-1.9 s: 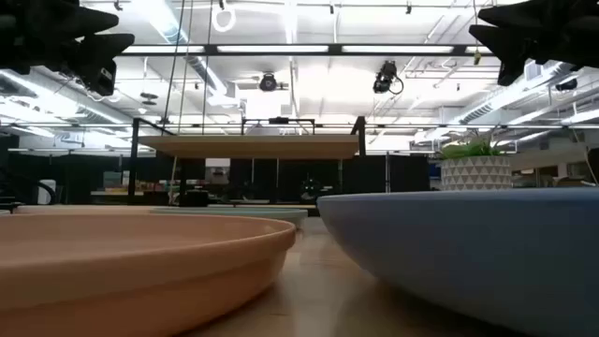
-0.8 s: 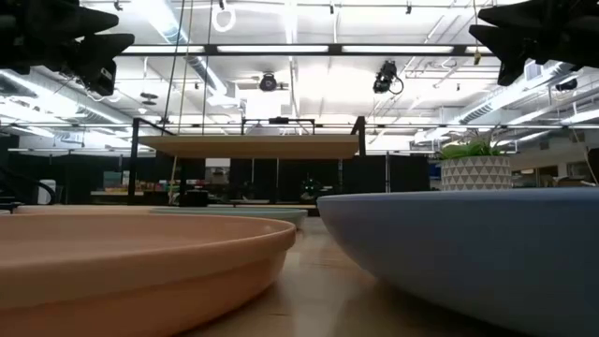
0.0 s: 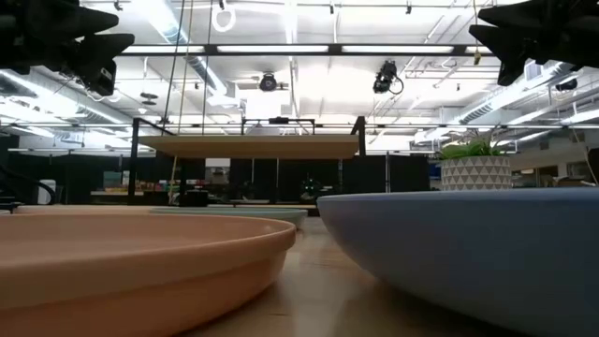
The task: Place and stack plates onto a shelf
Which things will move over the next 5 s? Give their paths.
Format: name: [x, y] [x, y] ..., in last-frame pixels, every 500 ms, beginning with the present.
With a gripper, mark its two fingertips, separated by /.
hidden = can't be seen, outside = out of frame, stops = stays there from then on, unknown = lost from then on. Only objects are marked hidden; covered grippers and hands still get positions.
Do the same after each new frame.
robot's left gripper: [133, 38]/[118, 21] [130, 36]/[116, 13] [127, 31]/[111, 8] outside [130, 11]/outside [153, 64]/[140, 50] [166, 36]/[154, 20] [171, 57]/[161, 42] [172, 61]/[162, 46] [167, 16]/outside [139, 44]/[123, 25]
robot's right gripper: [478, 16]/[471, 29] [478, 16]/[471, 29] [479, 14]/[471, 28] outside/[483, 1] [462, 11]/[453, 27] [400, 43]/[398, 54] [405, 85]/[401, 92] [411, 98]/[407, 104] [443, 94]/[433, 105] [436, 68]/[425, 82] [439, 73]/[430, 87]

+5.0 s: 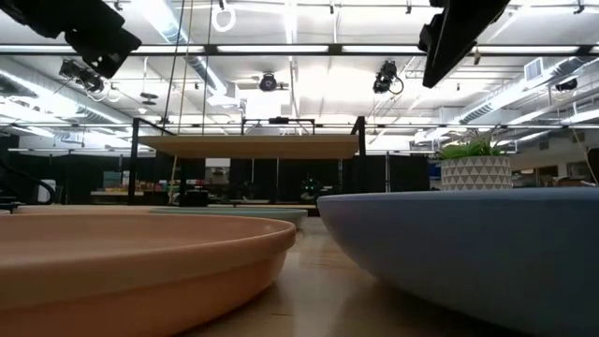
dark green plate: hidden hidden hidden hidden hidden hidden [455, 200] [445, 165] [428, 146] [422, 171] [421, 198]
robot's left gripper: [139, 44]/[123, 25] [156, 44]/[143, 28] [162, 54]/[152, 39] [160, 56]/[149, 41] [158, 60]/[147, 46] [156, 63]/[146, 49] [157, 63]/[146, 49] [156, 63]/[146, 48] [158, 38]/[150, 20] [153, 24]/[146, 6] [153, 25]/[145, 7]
robot's right gripper: [439, 73]/[430, 87] [443, 106]/[435, 113] [468, 164]/[463, 162] [486, 198]/[478, 194] [491, 211]/[483, 207] [492, 216]/[489, 214] [494, 211]/[494, 211] [475, 154]/[475, 154] [465, 110]/[464, 111] [482, 169]/[480, 168] [489, 190]/[478, 188]

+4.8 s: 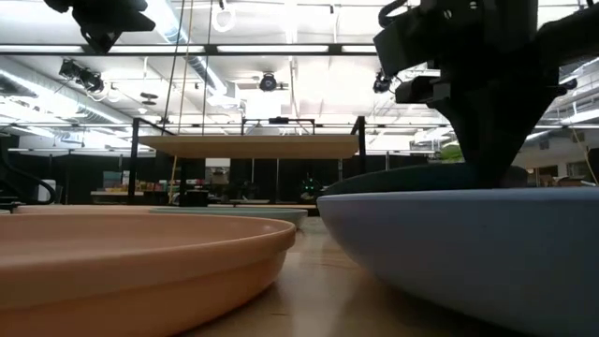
dark green plate: [423, 195] [417, 204] [412, 213] stops
robot's left gripper: [154, 24]/[147, 6] [151, 24]/[142, 6] [146, 27]/[136, 8] [146, 29]/[137, 10] [145, 31]/[136, 13] [145, 33]/[136, 15] [145, 33]/[135, 15] [145, 33]/[135, 15] [149, 30]/[138, 15] [160, 42]/[151, 30] [165, 42]/[155, 30]
robot's right gripper: [489, 188]/[485, 187] [514, 161]/[491, 160] [528, 119]/[510, 120] [555, 176]/[539, 177] [570, 209]/[554, 209] [570, 215]/[554, 214] [567, 222]/[560, 221] [566, 222]/[560, 222] [539, 138]/[526, 140] [437, 115]/[433, 118] [440, 181]/[442, 180]

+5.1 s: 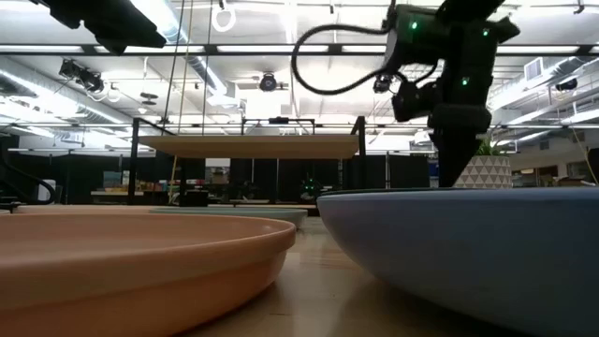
dark green plate: [412, 213] [418, 211] [446, 187] [465, 175] [462, 185] [426, 207] [415, 199] [409, 205] [412, 209] stops
red-orange plate: hidden hidden hidden [466, 187] [472, 191] hidden [409, 211] hidden hidden hidden hidden
robot's left gripper: [165, 42]/[156, 30] [164, 42]/[155, 30] [162, 42]/[151, 29] [161, 42]/[151, 30] [162, 43]/[153, 30] [181, 84]/[177, 75] [181, 84]/[177, 75] [182, 82]/[177, 73] stops
robot's right gripper: [440, 191]/[441, 190] [439, 203]/[439, 203] [445, 206]/[445, 206] [452, 222]/[452, 221] [439, 207]/[439, 207] [422, 188]/[422, 188] [407, 183]/[407, 183] [409, 186]/[408, 185] [413, 204]/[413, 203] [416, 205]/[415, 205] [414, 197]/[414, 196]

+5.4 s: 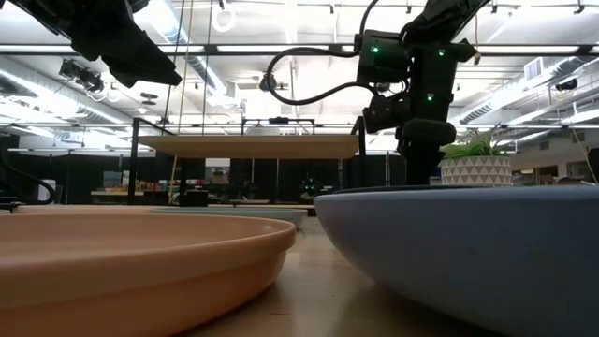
dark green plate: [416, 209] [419, 208] [425, 208] [425, 208] [425, 208] [425, 208] [425, 208] [425, 208] [408, 206] [401, 167] [367, 106]
robot's left gripper: [180, 80]/[174, 69] [180, 80]/[174, 69] [183, 78]/[175, 65] [267, 88]/[257, 82] [345, 133]/[340, 134] [382, 178]/[375, 183] [381, 191]/[374, 197] [378, 193]/[375, 196] [373, 196]/[372, 196] [383, 162]/[382, 162] [339, 65]/[338, 65]
robot's right gripper: [408, 196]/[407, 195] [407, 200]/[407, 200] [410, 203]/[409, 202] [413, 169]/[413, 169] [445, 123]/[446, 124] [453, 123]/[453, 123] [451, 120]/[451, 120] [451, 120]/[451, 120] [450, 120]/[451, 120] [450, 120]/[450, 120] [456, 90]/[456, 90]

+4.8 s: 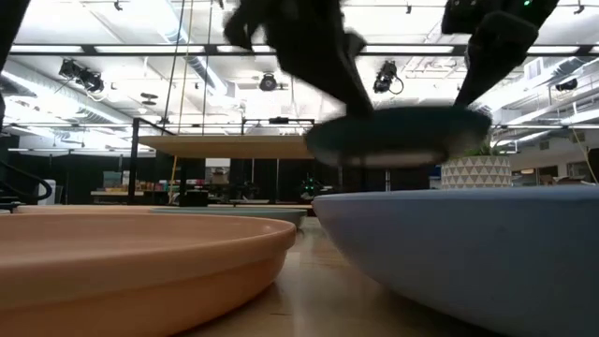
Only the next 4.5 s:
dark green plate: [398, 138] [320, 58] [255, 87] [241, 104] [228, 121] [223, 128] stops
robot's left gripper: [366, 111]/[366, 111] [298, 26]/[298, 25] [252, 68]/[252, 68] [234, 109]/[234, 108] [231, 117]/[231, 116] [254, 82]/[253, 82] [301, 118]/[295, 116] [335, 175]/[324, 177] [340, 201]/[327, 207] [331, 221]/[326, 224]
robot's right gripper: [456, 108]/[456, 108] [455, 89]/[455, 89] [455, 108]/[455, 108] [455, 106]/[455, 107] [456, 106]/[456, 107] [455, 106]/[455, 107] [451, 104]/[450, 105] stops

